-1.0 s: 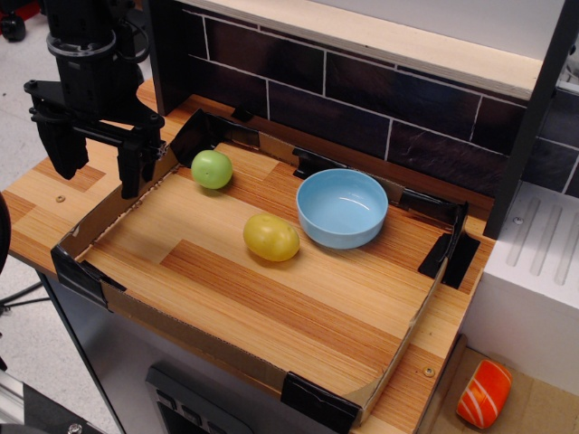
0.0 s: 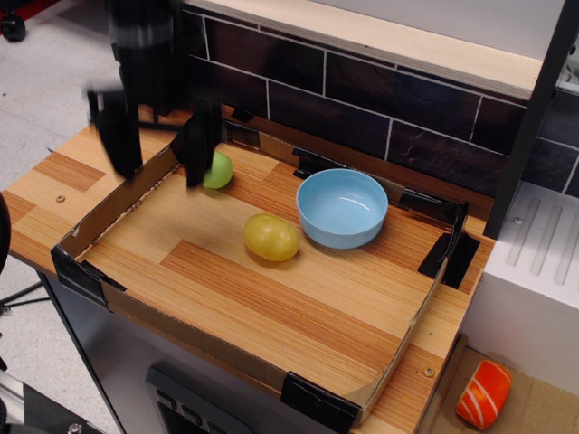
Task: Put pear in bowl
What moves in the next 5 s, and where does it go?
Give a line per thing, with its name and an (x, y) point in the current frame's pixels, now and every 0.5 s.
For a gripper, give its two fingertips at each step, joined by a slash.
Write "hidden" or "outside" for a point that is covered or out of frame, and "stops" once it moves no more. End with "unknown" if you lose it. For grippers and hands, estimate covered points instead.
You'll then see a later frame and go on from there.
green round pear: (212, 169) (212, 169) (212, 169) (211, 169) (209, 167) (223, 154) (255, 136) (302, 156) (343, 175) (343, 188) (344, 202)
black robot gripper: (128, 178)/(194, 186) (154, 193)/(218, 195) (177, 177)/(242, 175) (180, 179)/(241, 179) (184, 181)/(232, 182) (195, 169)/(247, 168) (226, 153)/(282, 151) (274, 174)/(331, 172) (317, 193)/(373, 192) (300, 168)/(368, 165) (284, 142)/(363, 138)

